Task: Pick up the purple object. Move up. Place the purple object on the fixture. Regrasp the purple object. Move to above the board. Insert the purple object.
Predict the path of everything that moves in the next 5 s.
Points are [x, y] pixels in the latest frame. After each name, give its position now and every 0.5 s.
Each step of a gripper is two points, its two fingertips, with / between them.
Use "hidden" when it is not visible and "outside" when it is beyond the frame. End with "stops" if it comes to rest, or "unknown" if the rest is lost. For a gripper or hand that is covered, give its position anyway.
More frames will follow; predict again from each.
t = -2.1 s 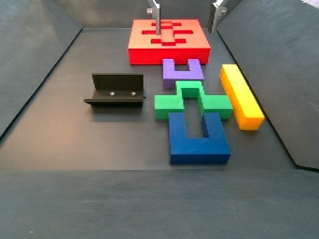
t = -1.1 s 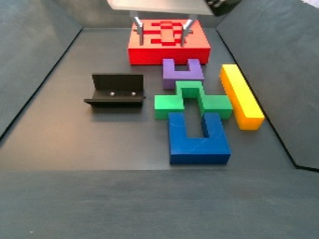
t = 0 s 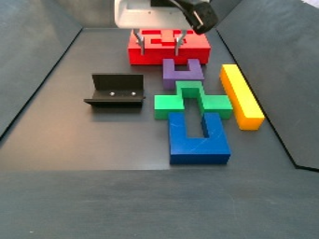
purple U-shaped block: [183, 74] [183, 74] [183, 74] [185, 73] [186, 72] [185, 71] [186, 68] [184, 53] [167, 35] [151, 11] [140, 8]
gripper: [143, 53]/[173, 54] [147, 60]/[176, 61] [153, 66]/[182, 66] [161, 65]/[174, 65] [164, 64]/[177, 64] [164, 63]/[176, 63] [163, 59]/[176, 59] [162, 46]/[176, 46] [145, 25]/[160, 25] outside outside

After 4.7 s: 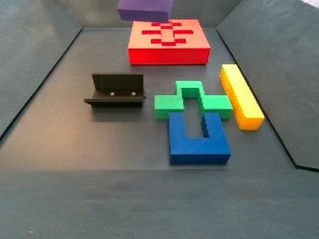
purple U-shaped block: [146, 3] [137, 12] [130, 34] [128, 49] [127, 64] [119, 76] [117, 77] stops
gripper: outside outside [106, 17]/[123, 18] [102, 28]/[119, 28] [101, 49]/[118, 49] [94, 55]/[111, 57] [92, 58]/[108, 60] [91, 61]/[107, 61] [85, 60]/[114, 62] [66, 42]/[106, 44] [64, 25]/[104, 30]

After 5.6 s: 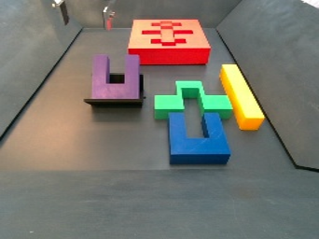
purple U-shaped block: [116, 77] [116, 77] [116, 77] [116, 77] [116, 77] [116, 77] [116, 77] [119, 76] [120, 75] [119, 74] [116, 64]
gripper: [64, 21]/[104, 27] [59, 25]/[100, 28] [60, 22]/[99, 25] [67, 38]/[107, 37] [75, 43]/[112, 43] [77, 52]/[114, 52] [84, 67]/[120, 65] [92, 69]/[114, 68] [96, 69]/[111, 68] [96, 68]/[111, 67] [94, 67]/[110, 66]

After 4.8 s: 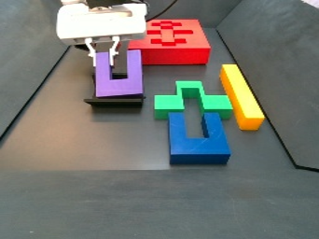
purple U-shaped block: [119, 74] [111, 49] [102, 0] hidden hidden hidden hidden hidden hidden hidden [163, 1]
gripper: [95, 67]/[111, 66] [85, 43]/[103, 42] outside outside outside outside outside outside outside outside outside

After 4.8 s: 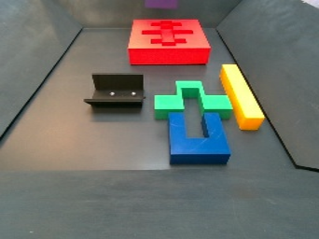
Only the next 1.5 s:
purple U-shaped block: [161, 0] [165, 2] [165, 8] [167, 11]
gripper: outside outside outside [150, 1]/[161, 1]

